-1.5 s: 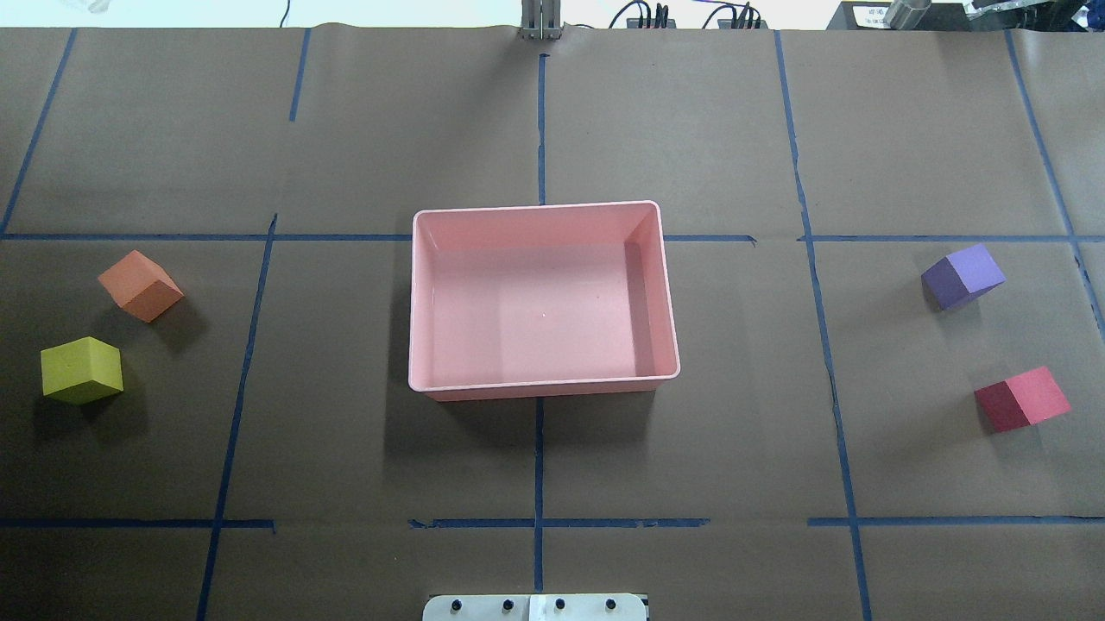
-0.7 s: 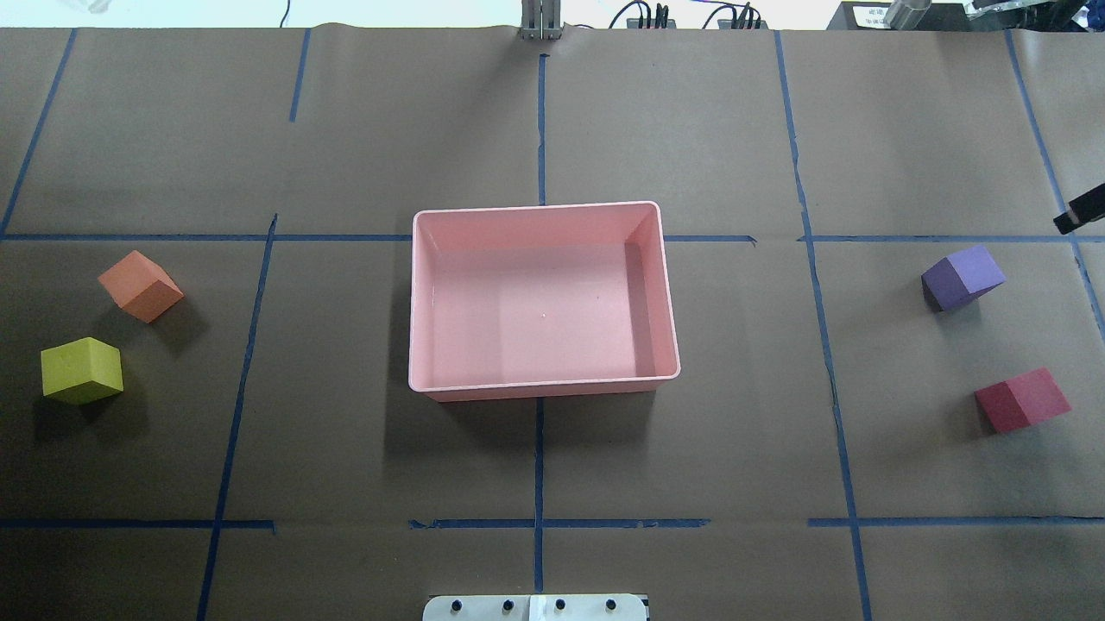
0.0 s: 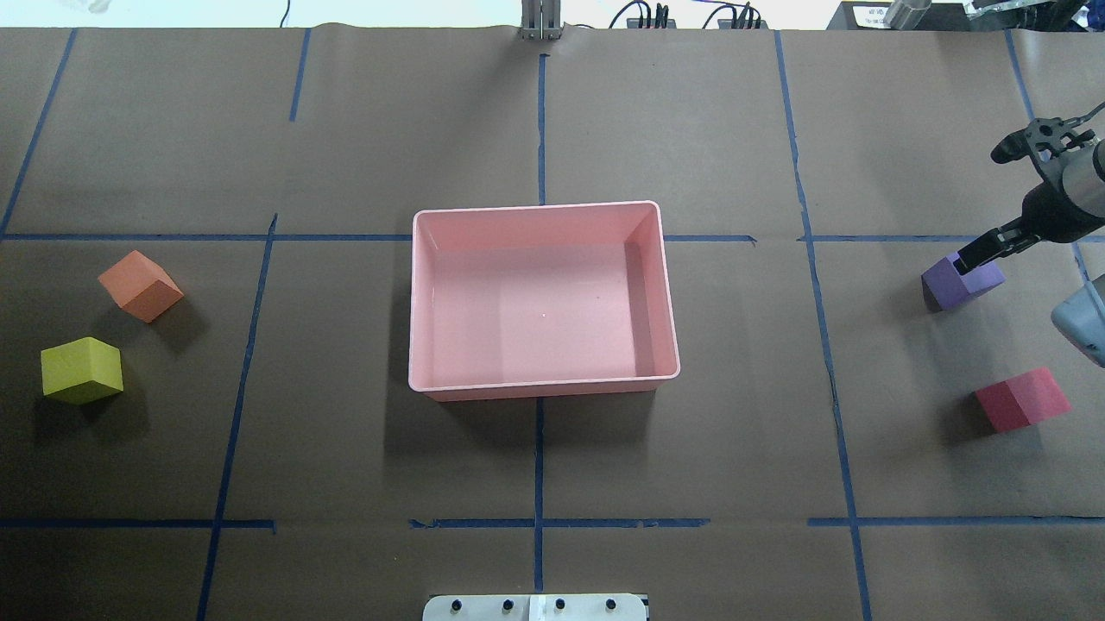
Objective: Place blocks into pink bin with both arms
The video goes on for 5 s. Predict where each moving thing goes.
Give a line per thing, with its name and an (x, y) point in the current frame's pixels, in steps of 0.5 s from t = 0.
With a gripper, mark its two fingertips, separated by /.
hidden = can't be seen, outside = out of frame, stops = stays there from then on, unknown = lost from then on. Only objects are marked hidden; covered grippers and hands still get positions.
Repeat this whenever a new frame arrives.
purple block: (963, 276) (954, 273) (945, 269) (824, 266) (700, 264) (575, 261) (547, 283) (527, 308) stops
robot's left gripper: outside outside outside outside outside outside outside outside/(35, 244) (64, 228)/(103, 262) (105, 262)/(142, 295) (120, 275)/(156, 307)
robot's right gripper: (957, 269)/(1009, 249) (939, 300)/(989, 278) (921, 292)/(953, 276) (840, 244)/(878, 235) (659, 232)/(703, 236) (507, 273)/(557, 286) (508, 272)/(579, 283) (619, 240)/(692, 240) (655, 236)/(728, 233) stops

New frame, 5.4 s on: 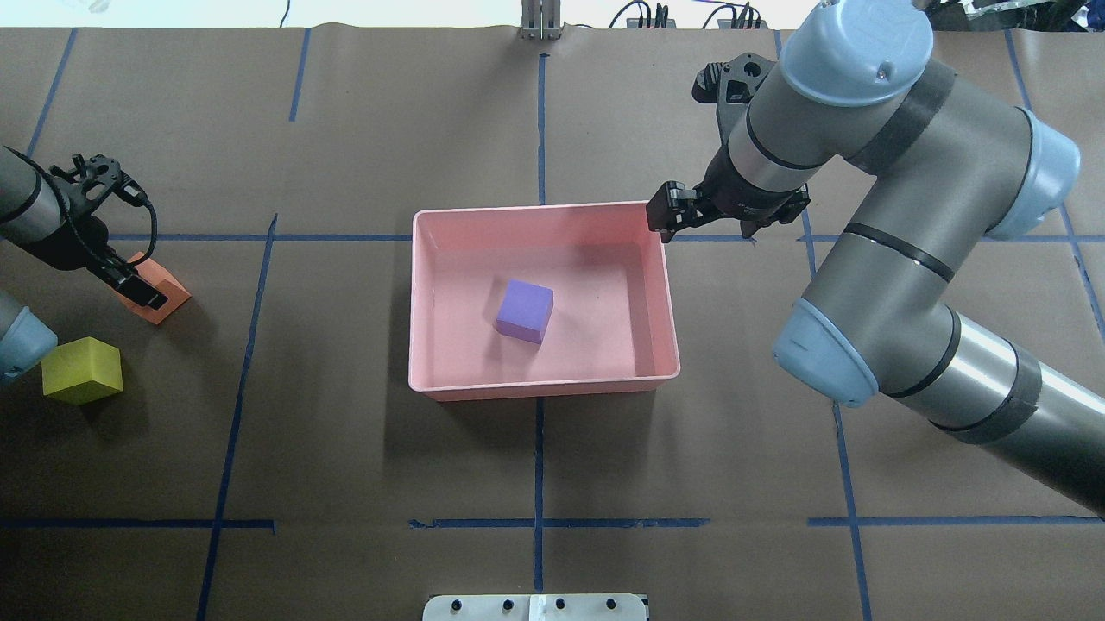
orange block: (152, 291) (172, 254) (290, 260) (410, 266) (496, 272) (494, 277) (491, 281) stops
red block: hidden hidden hidden hidden (1022, 398) (1024, 398) (1025, 398) (1022, 396) (953, 358) (831, 299) (718, 292)
robot's left gripper: (136, 275)/(161, 296) (181, 215)/(212, 227) (286, 157)/(327, 157) (401, 206)/(452, 205) (399, 215)/(470, 213) (400, 218)/(471, 217) (400, 218)/(471, 217) (399, 219)/(470, 217) (387, 224)/(458, 226) (297, 224)/(361, 244) (167, 224)/(221, 258)
robot's right gripper: (667, 235)/(741, 230) (719, 219)/(791, 209) (864, 241)/(931, 218) (977, 293)/(1039, 264) (1003, 342)/(1062, 319) (986, 379)/(1045, 359) (996, 405)/(1054, 383) (999, 405)/(1037, 389) (939, 371)/(978, 357) (813, 299)/(856, 295) (666, 285)/(715, 289)

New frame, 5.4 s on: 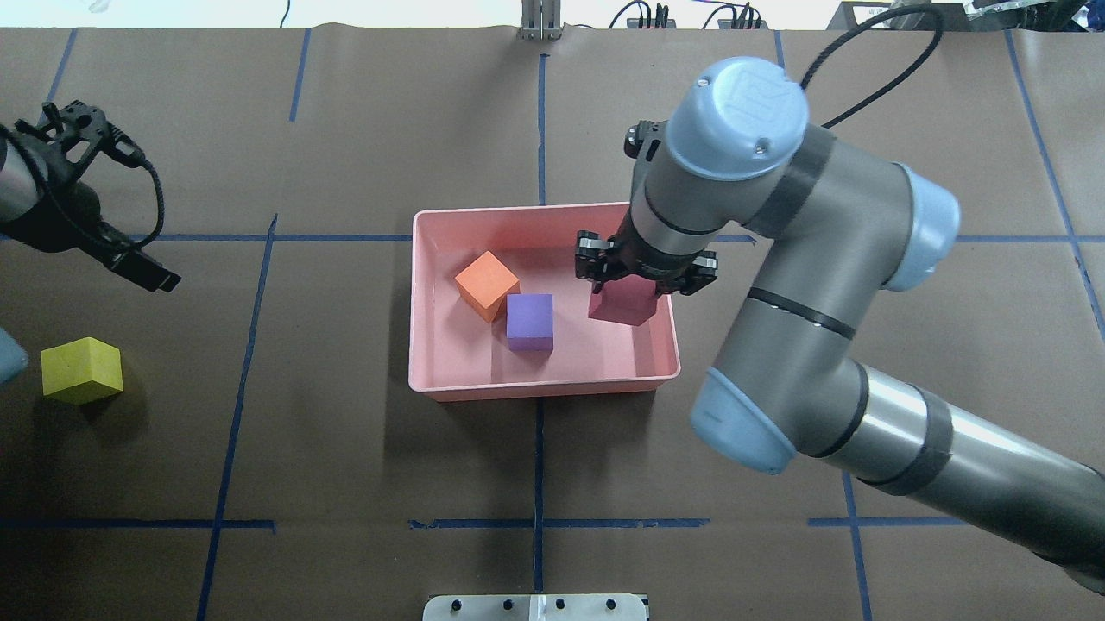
red block: (625, 295) (612, 318) (599, 340) (594, 348) stops
yellow block: (81, 371) (81, 371) (81, 371) (81, 371) (81, 371) (81, 371) (110, 347) (160, 305) (209, 263) (316, 241) (434, 280)
robot's left gripper: (90, 265)/(136, 305) (17, 324)/(69, 355) outside/(62, 349) outside/(69, 353) (25, 371)/(93, 357) (43, 389)/(110, 377) (56, 388)/(117, 378) (89, 373)/(130, 367) (157, 305)/(194, 300) (299, 230)/(340, 224) (437, 297)/(479, 291)
robot's right gripper: (562, 293)/(620, 304) (542, 299)/(615, 313) (560, 307)/(634, 319) (568, 310)/(641, 321) (573, 311)/(647, 322) (580, 314)/(653, 323) (585, 314)/(658, 323) (589, 307)/(663, 314) (636, 274)/(710, 277) (776, 216)/(848, 209) (984, 200)/(1050, 181)

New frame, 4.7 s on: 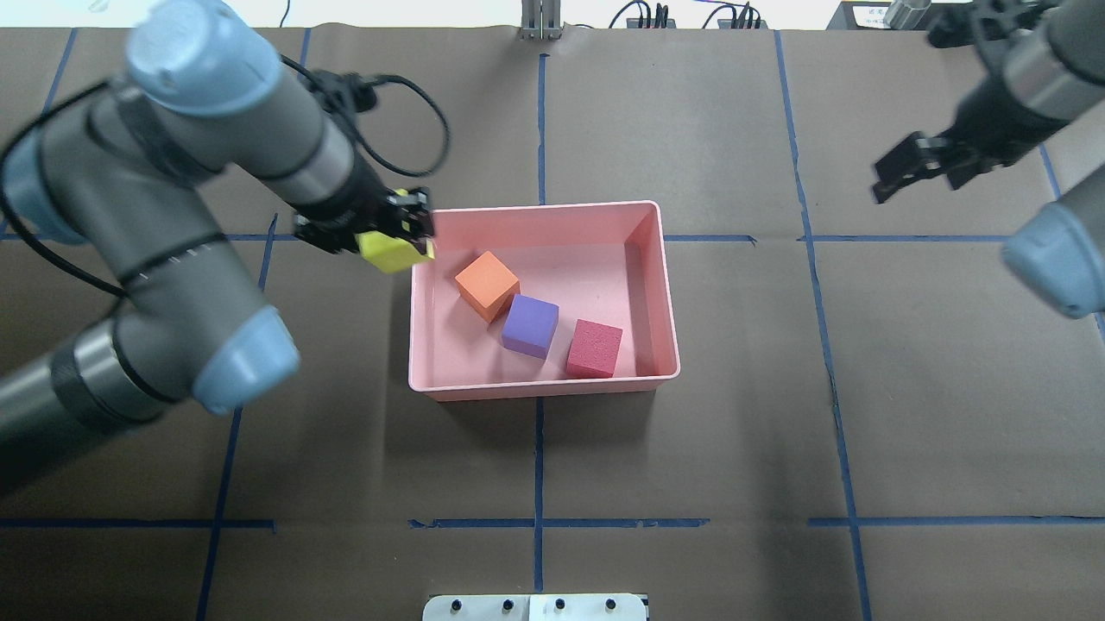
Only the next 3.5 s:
yellow block: (394, 238) (474, 321) (466, 329) stops
robot's left gripper: (379, 256)/(421, 249) (436, 313)/(495, 306) (321, 289)/(396, 296) (105, 209)/(174, 234) outside outside outside outside
robot's right gripper: (878, 199)/(947, 186) (1064, 222)/outside outside outside outside outside stops

